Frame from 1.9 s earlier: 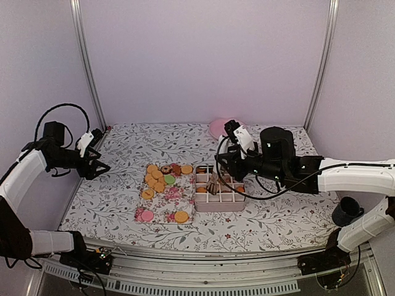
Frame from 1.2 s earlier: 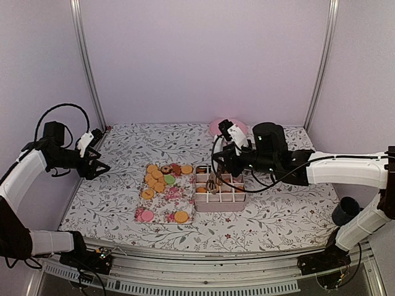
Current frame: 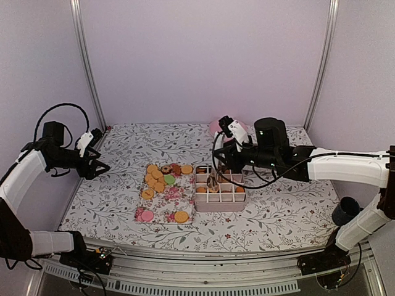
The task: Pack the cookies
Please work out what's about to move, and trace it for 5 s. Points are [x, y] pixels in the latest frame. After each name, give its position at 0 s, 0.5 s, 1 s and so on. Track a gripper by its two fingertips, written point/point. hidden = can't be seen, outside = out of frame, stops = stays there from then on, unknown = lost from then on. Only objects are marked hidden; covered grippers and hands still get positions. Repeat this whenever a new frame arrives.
white-handled metal tongs: [215, 164] [215, 163] [219, 161] [218, 162] [215, 164] [207, 170] [194, 177] [182, 185] [177, 189] [180, 191] [184, 196]
robot's right gripper: [214, 152]/[220, 147] [214, 154]/[218, 149] [217, 152]/[221, 148] [215, 156]/[220, 150] [211, 155]/[216, 149] [210, 155]/[215, 151] [191, 156]/[196, 149] [172, 182]/[177, 174] [173, 182]/[179, 174] [175, 183]/[182, 177] [180, 189]/[187, 182]

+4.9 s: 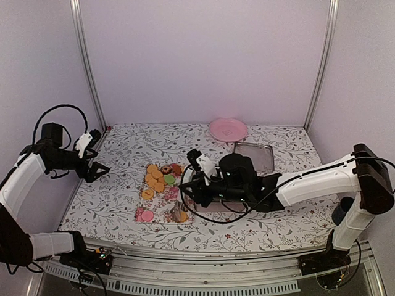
white-handled metal tongs: [183, 196] [185, 196] [195, 173] [205, 170] [207, 173] [208, 174] [209, 172] [206, 167] [206, 165] [208, 168] [211, 172]
round orange cookie: [181, 216] [182, 216] [189, 195] [197, 192] [200, 196] [201, 197] stops
robot's right gripper: [180, 188]/[187, 182] [183, 188]/[189, 184] [192, 158]/[198, 153] [205, 165]/[211, 160] [206, 164]/[213, 159] [206, 165]/[214, 159] [208, 161]/[214, 157] [203, 157]/[209, 153] [203, 154]/[208, 150] [210, 154]/[218, 151] [213, 157]/[221, 156]

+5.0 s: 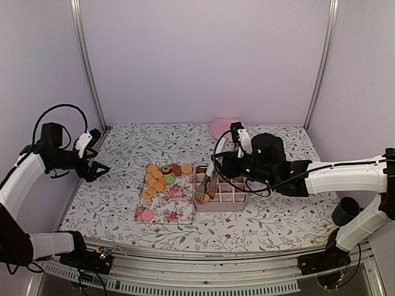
robot's right gripper: [212, 157]/[221, 156] [214, 156]/[221, 154] [201, 158]/[207, 154] [201, 162]/[208, 157] [197, 165]/[207, 157] [209, 148]/[216, 145] [212, 149]/[218, 146] [210, 155]/[216, 152] [211, 155]/[216, 153] [207, 155]/[212, 151] [204, 157]/[209, 154]

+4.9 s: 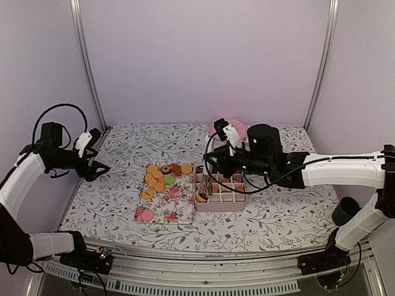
white-handled metal tongs: [207, 168] [207, 172] [205, 169] [203, 165] [204, 165] [206, 168] [194, 162] [176, 151] [169, 150] [167, 153] [169, 157]
robot's left gripper: [97, 154]/[109, 169] [97, 154]/[109, 169] [97, 154]/[109, 169] [97, 154]/[109, 169] [97, 154]/[108, 169] [97, 154]/[108, 169] [97, 154]/[108, 169] [95, 154]/[107, 169] [97, 162]/[109, 176] stops
robot's right gripper: [205, 156]/[210, 153] [202, 161]/[207, 158] [198, 160]/[207, 153] [200, 152]/[206, 148] [200, 152]/[205, 148] [200, 155]/[204, 152] [202, 156]/[207, 153] [178, 132]/[184, 128] [155, 142]/[161, 138] [159, 143]/[167, 137] [163, 147]/[171, 143]

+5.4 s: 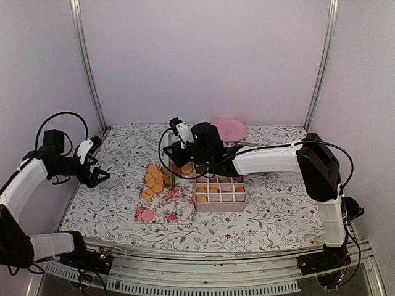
white-handled metal tongs: [170, 159] [181, 148] [178, 154] [175, 160] [175, 161] [175, 165] [174, 166] [190, 153] [207, 157] [218, 171] [218, 169]
round green cookie: [171, 181] [174, 186] [174, 187] [174, 187] [174, 187] [173, 187] [172, 189] [185, 177] [202, 181] [215, 195] [215, 196]
robot's right gripper: [165, 149]/[170, 147] [180, 133]/[184, 131] [175, 142]/[181, 139] [170, 149]/[178, 145] [170, 151]/[177, 147] [170, 154]/[177, 150] [170, 156]/[175, 153] [178, 141]/[183, 137] [212, 155]/[218, 151] [215, 159]/[221, 155] [213, 159]/[221, 153]

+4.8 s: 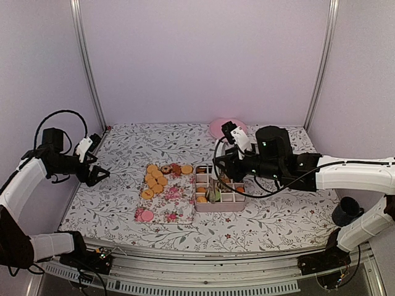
robot's right gripper: [213, 161]/[222, 154] [216, 155]/[223, 150] [215, 156]/[221, 151] [216, 155]/[221, 151] [213, 156]/[217, 152] [221, 159]/[225, 155] [219, 155]/[222, 151] [211, 158]/[215, 152] [215, 154]/[218, 149] [217, 156]/[220, 152] [219, 159]/[222, 155]

